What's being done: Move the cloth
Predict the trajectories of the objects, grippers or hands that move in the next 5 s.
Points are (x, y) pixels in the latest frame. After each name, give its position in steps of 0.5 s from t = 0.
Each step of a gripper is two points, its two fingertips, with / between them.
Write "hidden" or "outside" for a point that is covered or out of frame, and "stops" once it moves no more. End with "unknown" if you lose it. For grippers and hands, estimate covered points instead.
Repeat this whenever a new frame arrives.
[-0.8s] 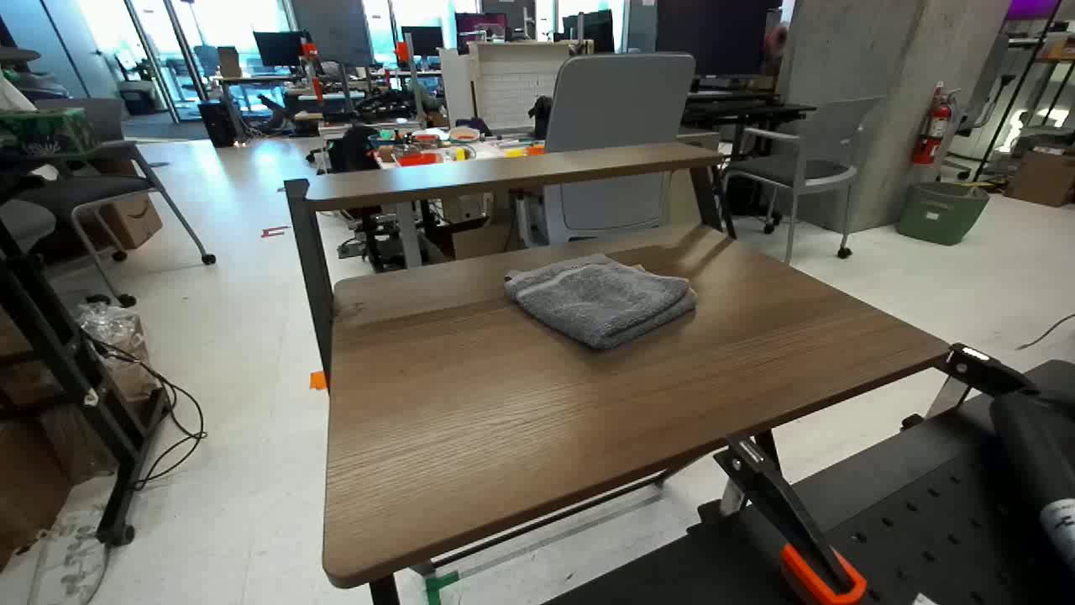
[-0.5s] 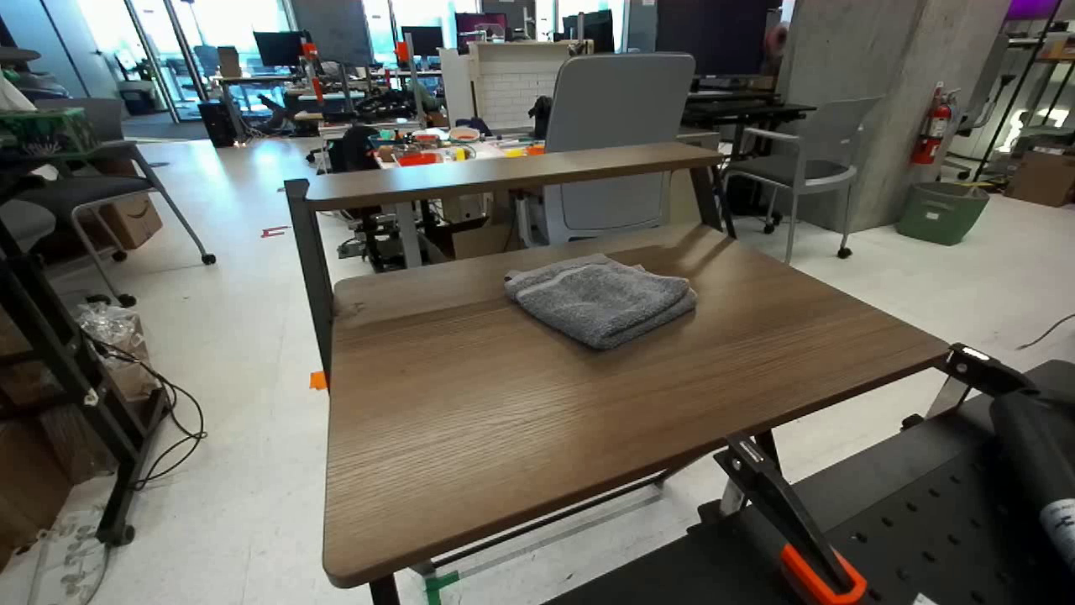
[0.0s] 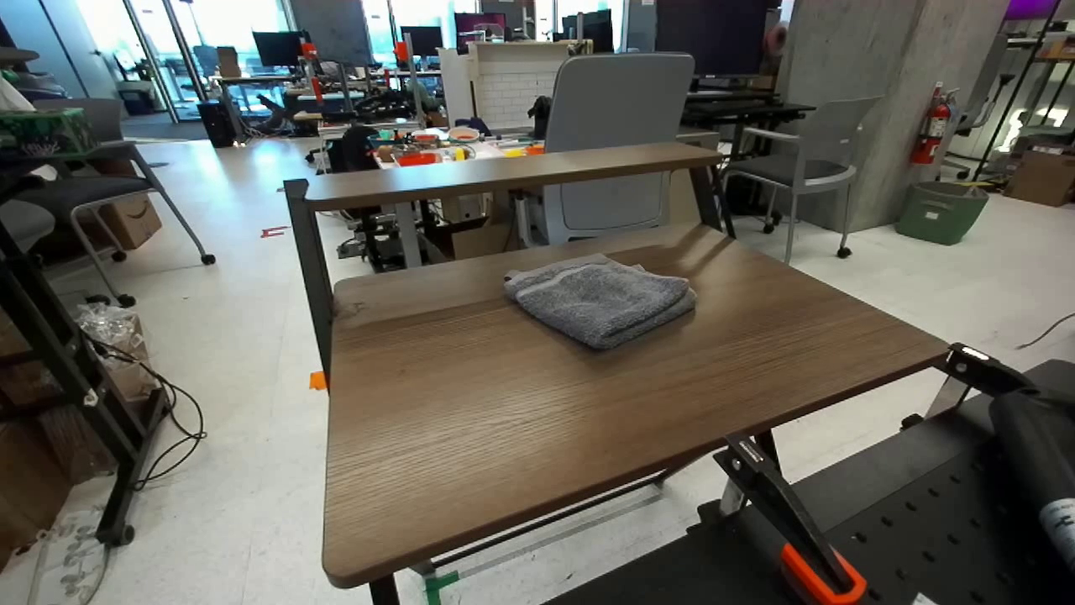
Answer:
gray folded cloth: (600, 301) (600, 301) (600, 301) (600, 301) (600, 301) (600, 301) (597, 301) (595, 301) (529, 317) (472, 334) (441, 355)
black robot gripper: outside (801, 50)/(813, 50) (689, 161)/(706, 160) (657, 198)/(675, 193) (653, 235)/(672, 223) (628, 289)/(651, 261) (614, 299)/(637, 271) (601, 307)/(624, 278) (541, 328)/(556, 304) (495, 346)/(502, 328) (476, 359)/(481, 344)

